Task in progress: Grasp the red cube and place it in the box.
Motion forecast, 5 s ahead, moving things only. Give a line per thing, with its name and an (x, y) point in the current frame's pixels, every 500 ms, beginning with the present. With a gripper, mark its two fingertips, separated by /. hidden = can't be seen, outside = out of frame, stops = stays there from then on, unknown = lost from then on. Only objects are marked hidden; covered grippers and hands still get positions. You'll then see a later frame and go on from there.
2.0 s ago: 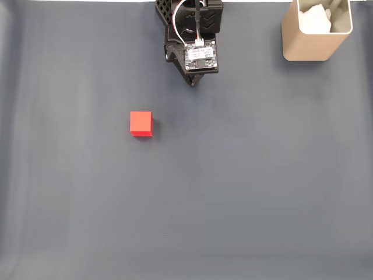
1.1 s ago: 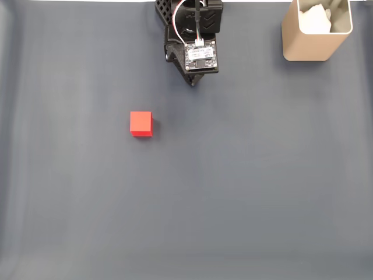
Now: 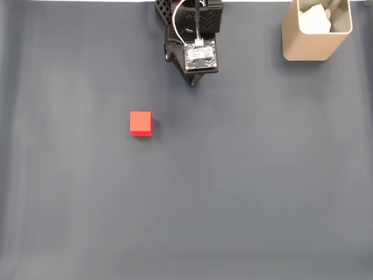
black gripper: (191, 85)/(194, 86) (191, 85)/(194, 86) (191, 85)/(194, 86) (186, 89)/(189, 89) (188, 108)/(192, 108) (168, 102)/(172, 103) (147, 95)/(152, 97) (130, 91)/(141, 95) (123, 98)/(161, 98) (122, 107)/(173, 110) (120, 116)/(171, 126)

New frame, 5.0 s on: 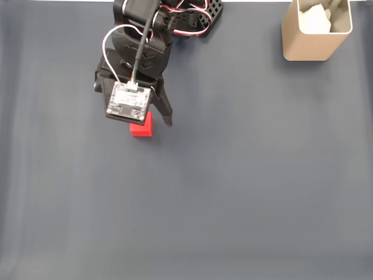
red cube: (141, 124) (141, 124) (141, 124) (141, 124) (141, 124) (141, 124) (141, 123) (141, 123) (147, 120) (181, 106) (214, 92)
black gripper: (120, 116)/(171, 126) (119, 120)/(170, 130) (122, 120)/(172, 129) (126, 119)/(175, 128) (128, 122)/(176, 129) (129, 123)/(175, 130) (129, 123)/(167, 129) (128, 123)/(159, 128) (135, 121)/(160, 123) (167, 111)/(194, 108) (200, 101)/(229, 92)

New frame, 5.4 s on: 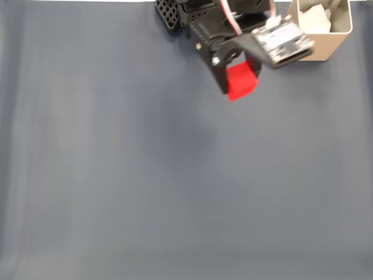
red cube: (241, 80) (274, 62) (300, 39) (316, 17) (325, 6) (335, 1) (341, 2) (339, 4) (337, 6) (327, 13) (313, 22)
black gripper: (226, 93)/(256, 80) (263, 76)/(284, 57) (293, 54)/(305, 33) (313, 31)/(318, 8) (326, 17)/(326, 2) (338, 9)/(334, 0) (345, 10)/(341, 0) (344, 9)/(340, 0) (344, 9)/(338, 0) (344, 8)/(337, 0) (343, 7)/(334, 0)

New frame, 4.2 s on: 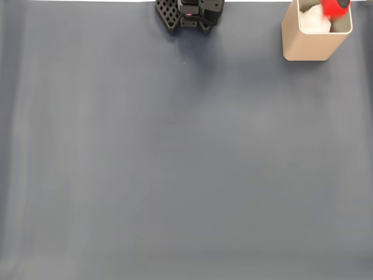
red cube: (336, 7) (322, 16) (311, 24) hidden hidden hidden (311, 24) stops
black gripper: (344, 8)/(338, 0) (344, 8)/(336, 0) (341, 12)/(333, 5) (332, 37)/(328, 30) (323, 62)/(324, 55) (290, 91)/(294, 86) (221, 128)/(226, 126) (178, 121)/(182, 122) (174, 110)/(178, 111) (179, 103)/(183, 104) (184, 93)/(187, 94)

